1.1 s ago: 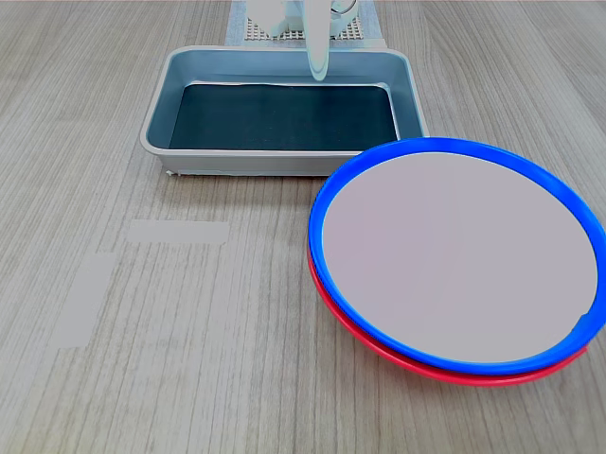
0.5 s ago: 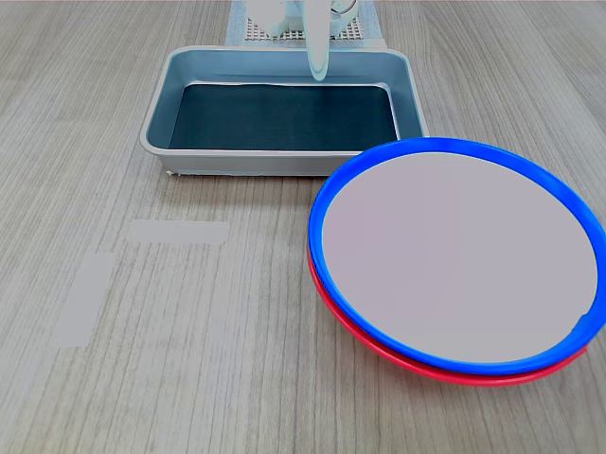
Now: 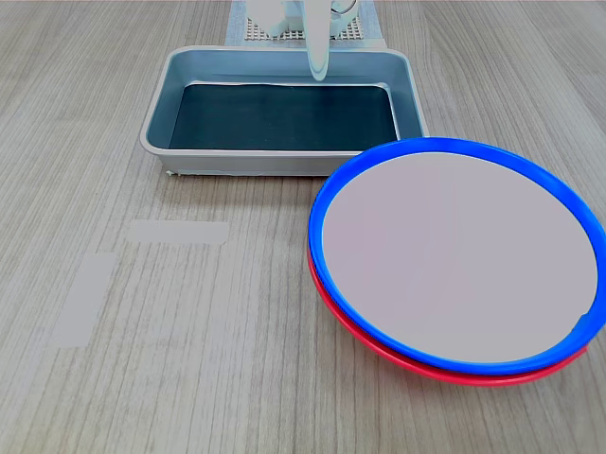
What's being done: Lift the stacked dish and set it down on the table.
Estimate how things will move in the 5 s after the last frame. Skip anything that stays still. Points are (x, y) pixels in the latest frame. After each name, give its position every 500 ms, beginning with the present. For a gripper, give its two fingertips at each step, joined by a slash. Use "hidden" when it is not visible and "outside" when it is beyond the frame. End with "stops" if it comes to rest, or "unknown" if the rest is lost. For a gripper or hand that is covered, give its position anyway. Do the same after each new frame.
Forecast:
white bowl with blue rim: (459, 257) (459, 257) (459, 257) (459, 257) (459, 257) (459, 258) (462, 260) (467, 263) (472, 266) (478, 263) (458, 226)
white bowl with red rim: (454, 270) (454, 270) (454, 270) (454, 270) (454, 270) (454, 271) (454, 274) (454, 277) stops
white robot gripper: (319, 79)/(319, 73) (319, 79)/(319, 73) (333, 40)/(336, 33) (358, 78)/(385, 83) (385, 136)/(428, 152) (398, 162)/(440, 181) (398, 169)/(443, 188) (395, 177)/(443, 195) (393, 186)/(439, 202) (396, 186)/(423, 196) (380, 134)/(392, 144)

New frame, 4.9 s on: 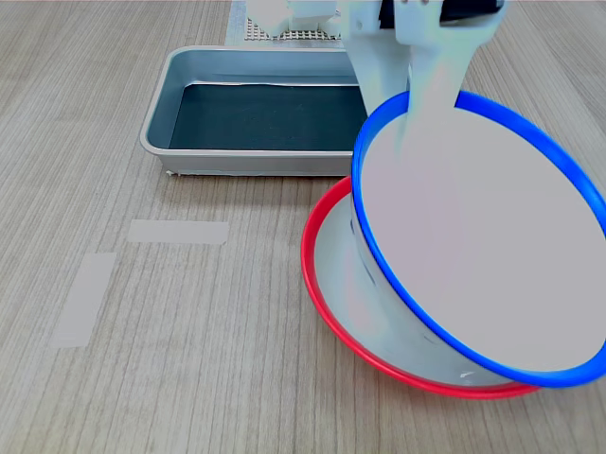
white bowl with blue rim: (487, 241) (345, 165) (223, 190) (104, 239) (120, 257) (130, 269) (132, 278) stops
white robot gripper: (396, 152)/(409, 163) (315, 61)/(322, 69) (232, 97)/(231, 101) (149, 165)/(139, 166) (158, 190)/(150, 191) (163, 200)/(154, 201) (168, 198)/(162, 205) (203, 166)/(200, 171) outside outside outside

